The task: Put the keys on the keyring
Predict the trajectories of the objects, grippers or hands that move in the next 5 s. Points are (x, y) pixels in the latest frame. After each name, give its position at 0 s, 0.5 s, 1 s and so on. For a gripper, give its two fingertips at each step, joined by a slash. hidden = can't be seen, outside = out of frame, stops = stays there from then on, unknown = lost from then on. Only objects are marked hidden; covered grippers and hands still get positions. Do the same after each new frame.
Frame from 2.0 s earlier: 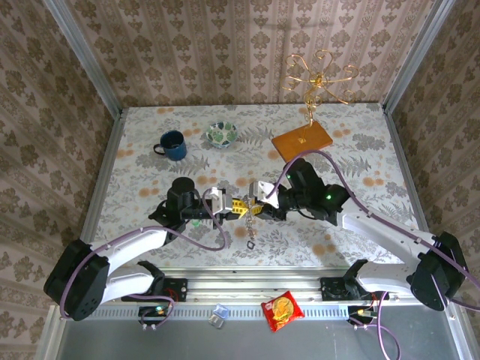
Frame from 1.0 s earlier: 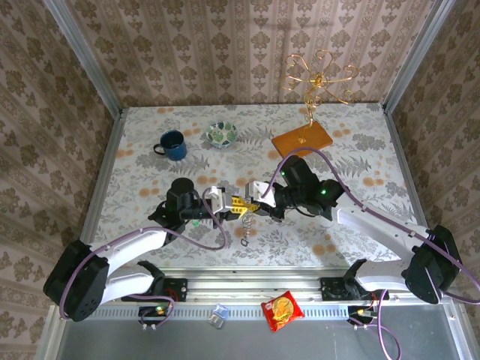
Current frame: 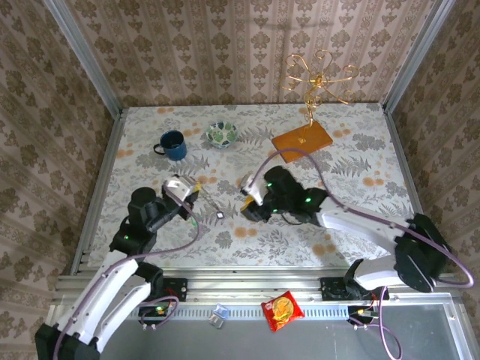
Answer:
large metal keyring: (201, 194) (169, 198) (150, 194) (154, 193) (173, 193) (188, 192) (185, 190) stops
key with green tag: (196, 221) (196, 221) hidden hidden hidden (226, 229) (225, 232) stops
key with black tag: (219, 214) (188, 210) (162, 200) (175, 196) (193, 203) (207, 207) (203, 202) (199, 197) (199, 203) (200, 208) (201, 207)
robot's left gripper: (199, 184)/(199, 184) (159, 188)/(159, 188) (140, 189)/(140, 189) (142, 188)/(142, 188) (161, 185)/(162, 185) (178, 181)/(178, 181) stops
robot's right gripper: (242, 210)/(245, 203) (201, 222)/(205, 214) (191, 220)/(194, 212) (193, 216)/(193, 215) (234, 231)/(234, 231) (246, 235)/(249, 230) (224, 234)/(225, 227) stops

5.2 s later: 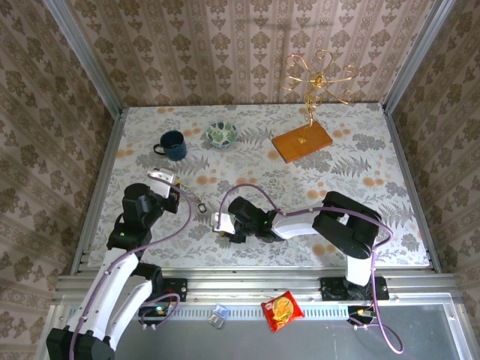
large metal keyring: (185, 191) (186, 191) (196, 195) (224, 206) (234, 205) (237, 207) (241, 212) stops
key with green tag: (223, 235) (223, 234) (230, 214) (247, 208) (245, 203) (243, 205) (249, 207) stops
key with black tag: (202, 207) (201, 200) (211, 206) (235, 227) (233, 231) (237, 235) (247, 238) (247, 237) (247, 236) stops
robot's left gripper: (177, 180)/(177, 180) (177, 180)/(177, 181) (189, 184)/(189, 184) (219, 194)/(219, 194) (233, 200)/(233, 201) (238, 199)/(238, 199) (240, 203)/(240, 204) stops
robot's right gripper: (223, 230)/(223, 227) (223, 228)/(223, 228) (231, 210)/(232, 209) (246, 203)/(246, 203) (244, 199)/(244, 199) (244, 200)/(244, 200) (249, 203)/(249, 203) stops

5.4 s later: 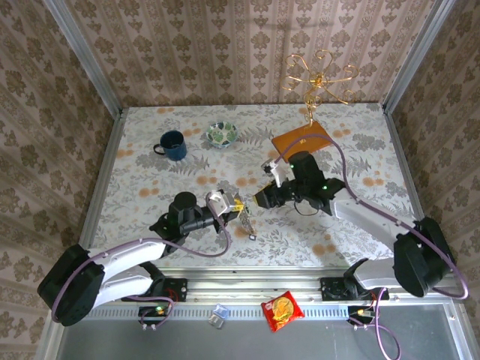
key with black tag: (252, 236) (249, 239) (245, 241) (241, 241) (245, 242) (248, 244) (245, 245) (245, 242) (244, 239) (247, 239) (252, 239)
robot's right gripper: (253, 198)/(258, 194) (252, 210)/(254, 201) (248, 210)/(249, 204) (247, 209)/(247, 208) (249, 208)/(249, 207) (249, 211)/(249, 210) (257, 211)/(258, 201) (251, 211)/(251, 207) (250, 210)/(250, 210) (254, 209)/(255, 202) (251, 205)/(252, 197)

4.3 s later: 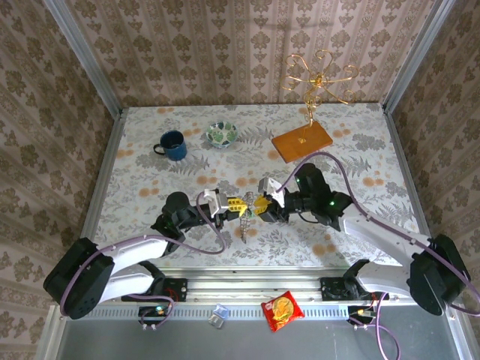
key with black tag: (244, 238) (250, 239) (251, 238) (247, 238) (242, 241) (257, 241) (253, 244) (250, 245) (257, 239) (250, 241) (250, 242)

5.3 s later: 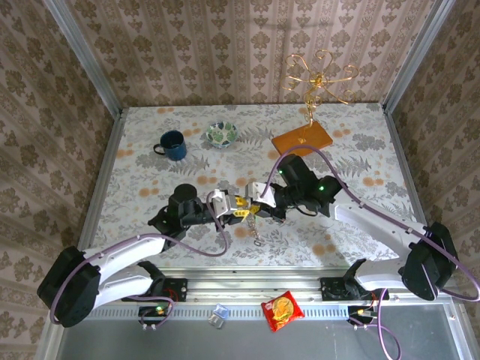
key with black tag: (257, 241) (260, 245) (256, 243) (254, 241) (248, 242) (254, 241) (255, 242) (247, 244) (251, 244) (264, 240) (256, 239)

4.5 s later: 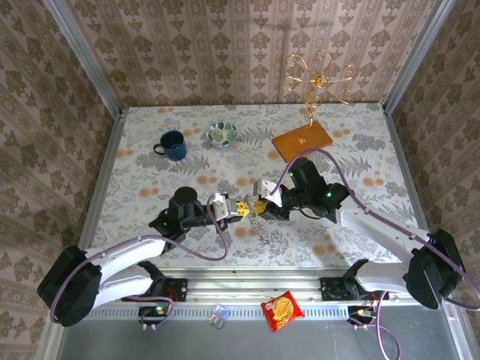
key with black tag: (264, 240) (256, 239) (253, 242) (246, 241) (256, 243) (249, 240) (260, 241) (251, 237) (255, 240) stops
robot's left gripper: (249, 209)/(249, 210) (250, 207)/(250, 207) (249, 203)/(250, 210) (249, 209)/(249, 210) (248, 208)/(248, 208) (249, 208)/(249, 208) (250, 207)/(250, 207) (250, 205)/(250, 205) (250, 204)/(250, 205) (250, 206)/(250, 206) (245, 200)/(248, 210)

